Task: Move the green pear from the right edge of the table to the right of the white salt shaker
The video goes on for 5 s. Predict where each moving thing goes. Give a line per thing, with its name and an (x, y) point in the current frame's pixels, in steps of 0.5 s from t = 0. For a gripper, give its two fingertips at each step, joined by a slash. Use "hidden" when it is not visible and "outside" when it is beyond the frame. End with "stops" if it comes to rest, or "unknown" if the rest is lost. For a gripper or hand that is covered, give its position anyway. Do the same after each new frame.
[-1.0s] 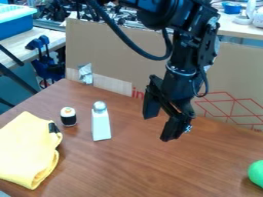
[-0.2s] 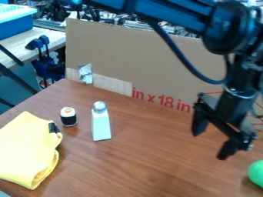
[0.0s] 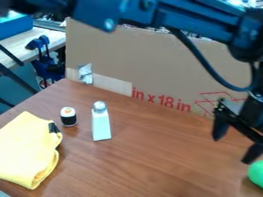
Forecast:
green pear: (261, 175) (261, 175) (261, 175) (261, 175) (261, 176) (255, 178) (254, 182) (231, 155) (200, 140) (171, 133) (152, 128)
black robot gripper: (216, 139)/(245, 162) (249, 156)/(261, 178) (254, 168)/(261, 188) (255, 169)/(261, 189) (246, 176)/(261, 193) (237, 176)/(261, 190) (236, 180)/(261, 194) (215, 152)/(242, 167) (187, 136)/(210, 152) (160, 129)/(179, 145) (143, 124)/(159, 140)

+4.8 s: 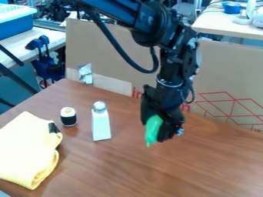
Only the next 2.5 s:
green pear: (154, 129) (149, 127) (142, 132) (138, 137) (136, 138) (135, 139)
black robot gripper: (145, 124)/(161, 141) (140, 122)/(156, 138) (134, 127)/(149, 143) (130, 132)/(144, 148) (127, 127)/(144, 145) (125, 123)/(144, 141)

